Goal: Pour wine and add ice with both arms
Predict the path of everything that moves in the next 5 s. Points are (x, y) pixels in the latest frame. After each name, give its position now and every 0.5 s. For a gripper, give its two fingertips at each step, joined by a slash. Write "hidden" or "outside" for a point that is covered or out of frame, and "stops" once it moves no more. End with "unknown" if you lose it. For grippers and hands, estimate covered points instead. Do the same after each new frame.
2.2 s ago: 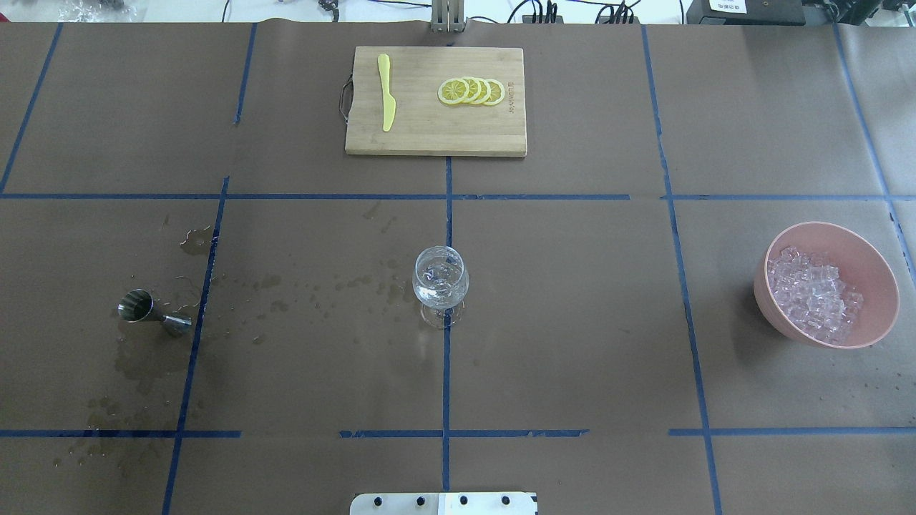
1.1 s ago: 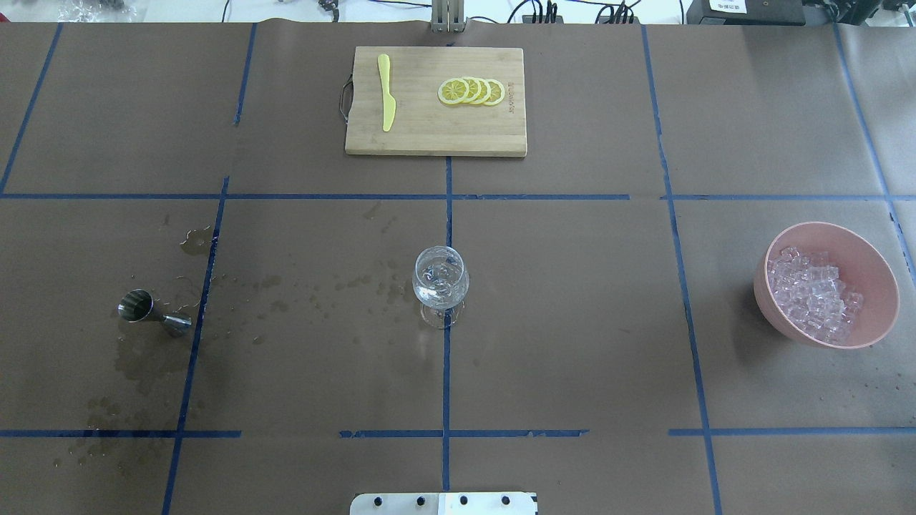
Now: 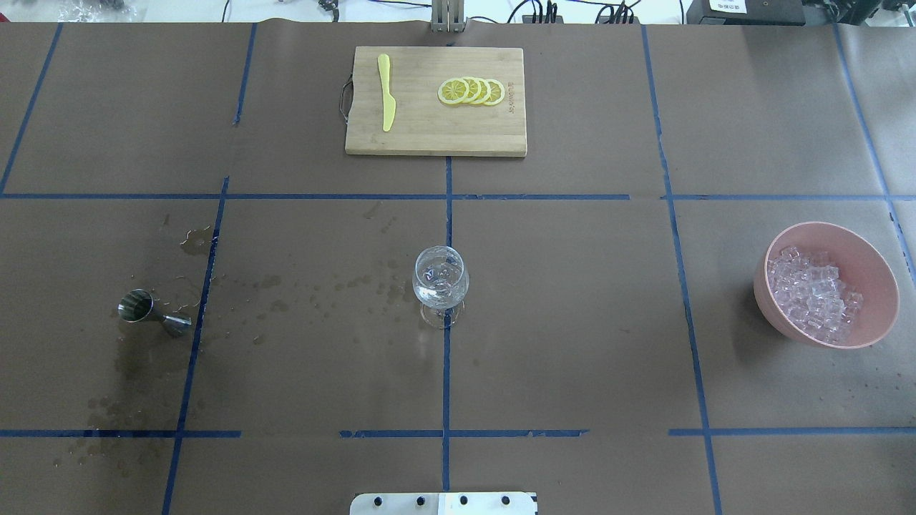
robot's left gripper: outside outside outside/(49, 159) (46, 187)/(103, 208) (88, 249)/(146, 268) (105, 287)/(161, 304) (124, 302)/(178, 316) (141, 305)/(185, 317) (151, 305)/(181, 314) (152, 305)/(180, 313) (161, 305)/(173, 309)

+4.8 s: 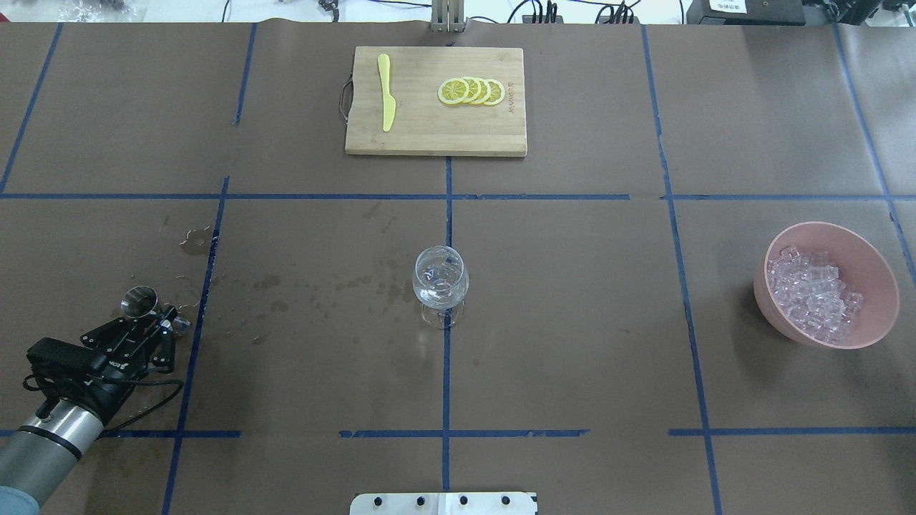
steel jigger: (156, 310) (156, 308) (168, 304) (208, 293) (248, 283) (299, 270) (332, 266) (380, 263) (402, 260) (396, 254) (386, 240)
robot's left gripper: (157, 306)/(176, 311) (162, 304)/(174, 307) (177, 297)/(189, 302) (233, 284)/(245, 289) (253, 272)/(266, 279) (305, 256)/(318, 264) (347, 251)/(360, 259) (370, 249)/(382, 258) (390, 247)/(401, 257) (389, 239)/(397, 250) (382, 223)/(387, 234)

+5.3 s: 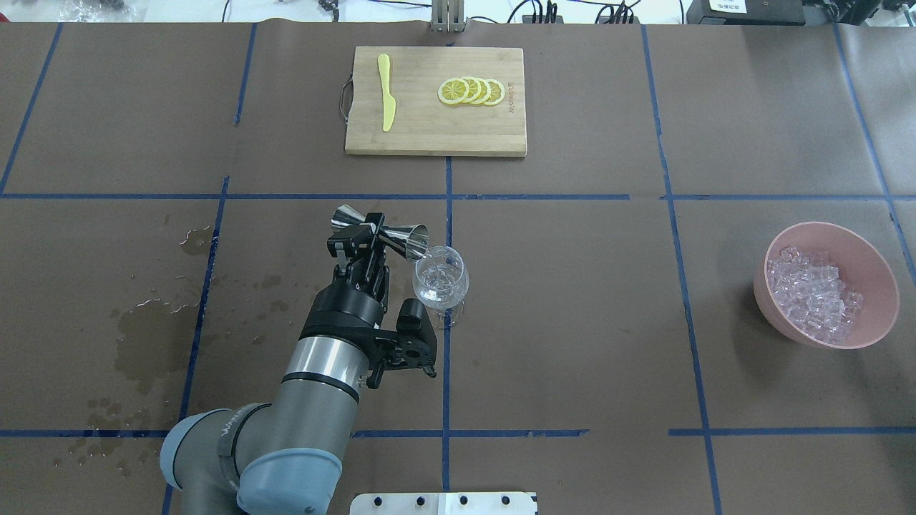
steel jigger: (379, 232) (377, 227) (375, 223) (377, 220) (379, 217) (378, 216) (347, 225) (266, 248) (166, 276) (147, 292) (147, 300)
robot's left gripper: (378, 215)/(382, 226) (376, 208)/(378, 219) (374, 205)/(375, 215) (378, 205)/(378, 216) (380, 191)/(383, 203) (377, 195)/(383, 207) (324, 211)/(333, 223) (226, 233)/(237, 244) (155, 255)/(168, 266) (157, 283)/(168, 293) (157, 296)/(168, 304)

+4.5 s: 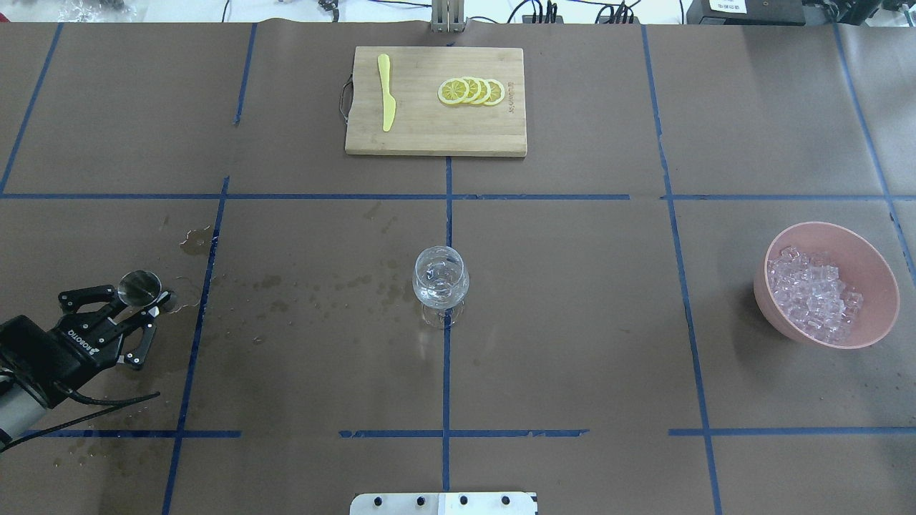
robot's left gripper: (157, 283)/(168, 293) (157, 296)/(168, 303) (163, 289)/(174, 294) (162, 287)/(173, 292) (170, 289)/(181, 294) stops

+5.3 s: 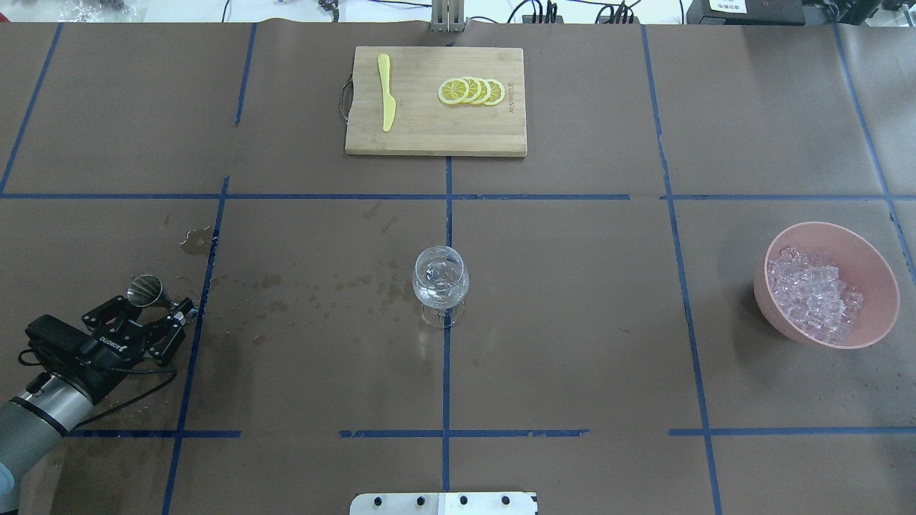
robot's left gripper: (163, 288)/(189, 301) (146, 285)/(192, 307) (139, 275)/(186, 298) (129, 255)/(178, 283) (83, 169)/(135, 206) outside/(25, 127) outside outside outside outside outside
robot's right gripper: outside outside outside outside outside outside outside outside outside (907, 236)/outside (832, 263)/(880, 255)

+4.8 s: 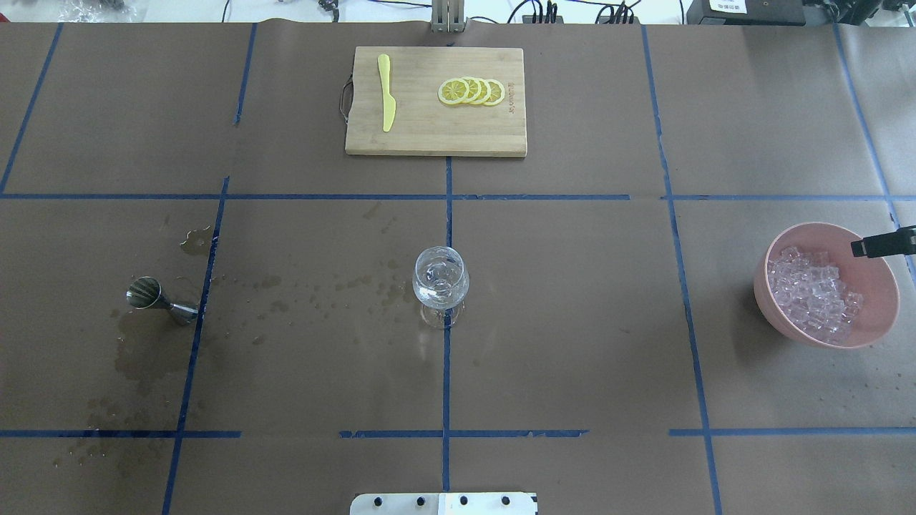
clear ice cube: (817, 293) (817, 293) (817, 293) (817, 293) (817, 290) (810, 270) (753, 209) (660, 196) hidden hidden hidden
robot's right gripper: (855, 249)/(908, 239) (818, 279)/(862, 269) (808, 294)/(846, 283) (808, 297)/(833, 290) (811, 293)/(826, 289) (809, 266)/(825, 262) (748, 218)/(764, 214) (612, 216)/(631, 213) (493, 247)/(513, 244) (435, 264)/(455, 262) (429, 274)/(450, 271)

